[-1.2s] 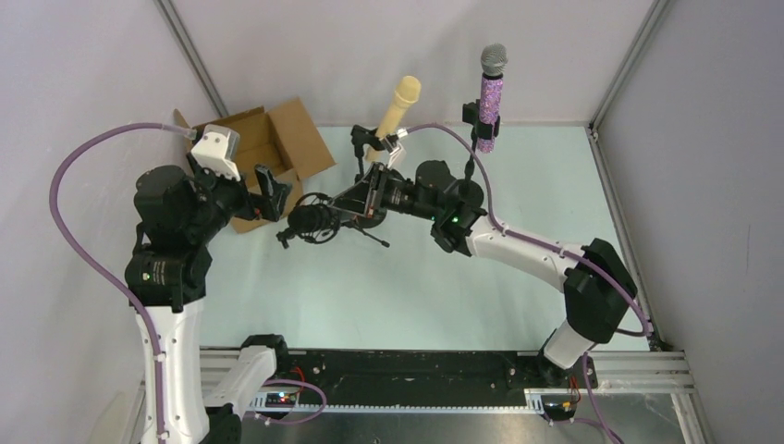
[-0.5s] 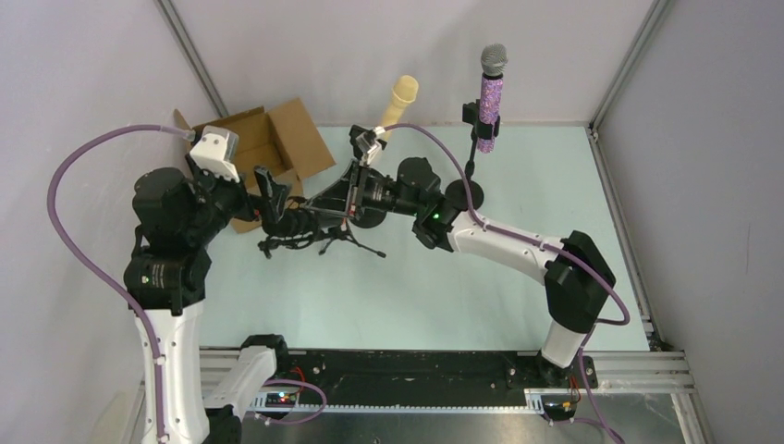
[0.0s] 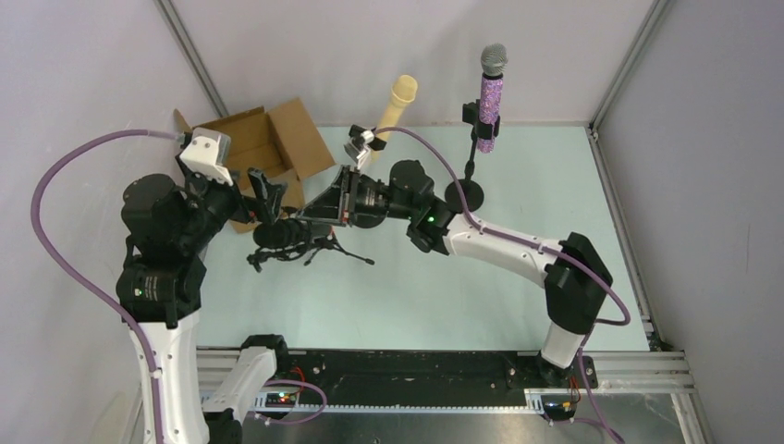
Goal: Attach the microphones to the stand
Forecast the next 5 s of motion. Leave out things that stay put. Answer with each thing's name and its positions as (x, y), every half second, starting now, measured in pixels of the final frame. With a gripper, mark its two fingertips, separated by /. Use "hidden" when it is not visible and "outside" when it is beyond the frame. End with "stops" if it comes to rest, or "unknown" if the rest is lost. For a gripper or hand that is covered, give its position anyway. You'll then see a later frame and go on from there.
black microphone: (292, 232) (346, 219) (387, 197) (387, 195) (395, 194) (414, 189) (432, 183) (441, 186) (446, 176) (450, 151) (446, 157)
black tripod stand with shock mount: (304, 242) (354, 233) (401, 214) (398, 212) (397, 212) (407, 210) (417, 208) (419, 209) (420, 206) (424, 195) (423, 197)
robot's right gripper: (297, 213)/(298, 214) (358, 217)/(359, 218) (408, 177)/(408, 178) (401, 174)/(400, 175) (396, 188)/(395, 189) (427, 172)/(426, 174) (451, 159)/(446, 168) (456, 165)/(450, 180) (463, 170)/(459, 188) (468, 168)/(466, 191) (471, 171)/(471, 194)

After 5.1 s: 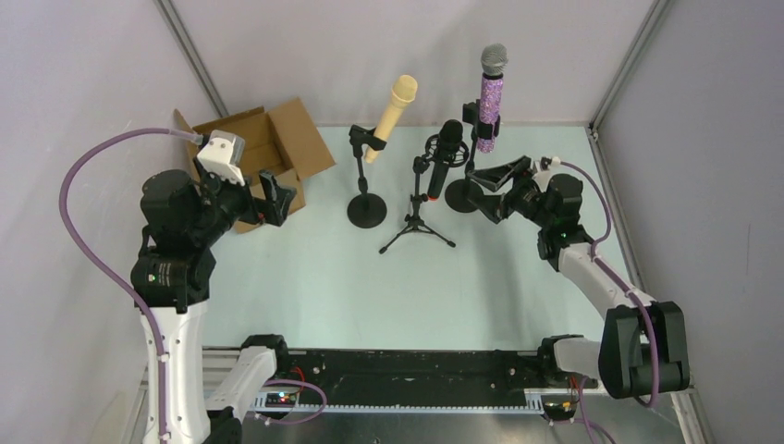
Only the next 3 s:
robot's left gripper: (254, 178)/(294, 188) (259, 190)/(298, 200) (263, 220)/(299, 225) (255, 230)/(291, 227) (255, 237)/(290, 232) (258, 224)/(292, 220) (261, 216)/(295, 214)
robot's right gripper: (469, 173)/(470, 195) (485, 183)/(500, 203) (541, 191)/(575, 210) (556, 224)/(590, 242) (557, 217)/(587, 238) (553, 219)/(583, 237) (526, 224)/(561, 232)

